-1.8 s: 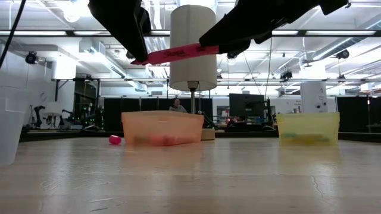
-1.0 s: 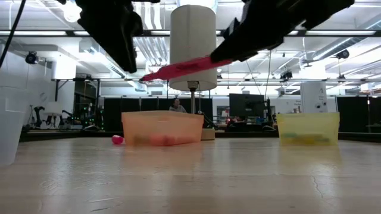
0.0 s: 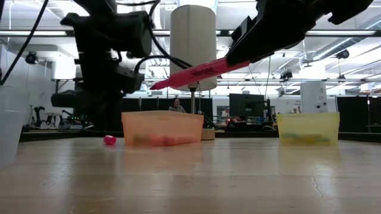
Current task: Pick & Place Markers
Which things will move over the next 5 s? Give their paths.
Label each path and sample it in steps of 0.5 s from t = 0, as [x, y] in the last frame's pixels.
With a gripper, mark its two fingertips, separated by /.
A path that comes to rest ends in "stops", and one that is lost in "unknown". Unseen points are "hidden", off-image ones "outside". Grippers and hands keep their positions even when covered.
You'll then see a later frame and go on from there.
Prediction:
pink Sharpie highlighter: [201, 72] [201, 72] [201, 72] [201, 72] [201, 72] [198, 60] [198, 53] [200, 54] [201, 55] [199, 45] [195, 37]
pink highlighter cap: [110, 140] [114, 140] [119, 140] [120, 141] [121, 129] [133, 91] [141, 74] [145, 71] [149, 66] [151, 55] [152, 48]
robot's left gripper: [110, 126]/[102, 131] [117, 137]/[109, 143] [116, 140]/[113, 143] [115, 144]/[113, 145] [113, 135]/[113, 135] [127, 90]/[127, 89] [128, 84]/[128, 84] [136, 79]/[136, 78] [140, 74]/[140, 74] [147, 65]/[146, 65] [154, 57]/[154, 56]
robot's right gripper: [228, 64]/[225, 66] [228, 64]/[225, 66] [228, 63]/[225, 66] [228, 64]/[225, 66] [228, 64]/[225, 66] [220, 62]/[219, 63] [221, 46]/[220, 48] [222, 46]/[221, 48] [224, 50]/[223, 52] [220, 45]/[218, 48] [214, 41]/[213, 44]

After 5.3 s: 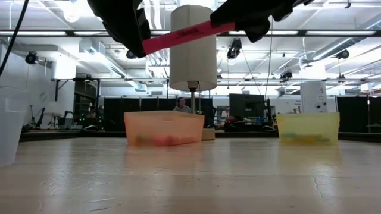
pink Sharpie highlighter: [190, 34] [190, 36] [190, 40] [190, 46] [167, 10] [64, 0] [28, 29] hidden hidden hidden hidden
pink highlighter cap: [152, 46] [152, 46] [152, 50] [154, 56] [125, 14] [25, 2] hidden hidden hidden hidden hidden
robot's left gripper: [151, 52]/[151, 52] [151, 54]/[150, 49] [147, 62]/[143, 51] [116, 59]/[108, 49] [116, 38]/[111, 30] outside outside outside outside [107, 22]/[106, 13] [129, 2]/[129, 2]
robot's right gripper: [208, 31]/[207, 35] [208, 33]/[207, 36] [209, 37]/[209, 40] [211, 46]/[211, 49] [195, 0]/[195, 7] outside [57, 22]/[65, 30] outside/[1, 39] outside/[27, 45] [17, 43]/[17, 44] [148, 11]/[148, 12]

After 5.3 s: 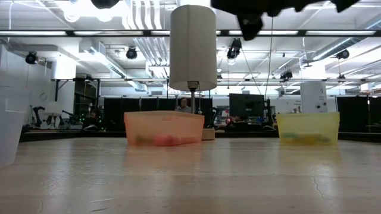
robot's left gripper: outside [119, 5]/[119, 5] [107, 44]/[107, 44] [80, 36]/[80, 36] [55, 34]/[55, 34] [50, 35]/[50, 35] [51, 43]/[51, 43] stops
robot's right gripper: [203, 3]/[203, 4] [262, 10]/[262, 10] [296, 13]/[296, 13] [312, 32]/[312, 32] [332, 36]/[332, 36] [333, 50]/[333, 50] stops

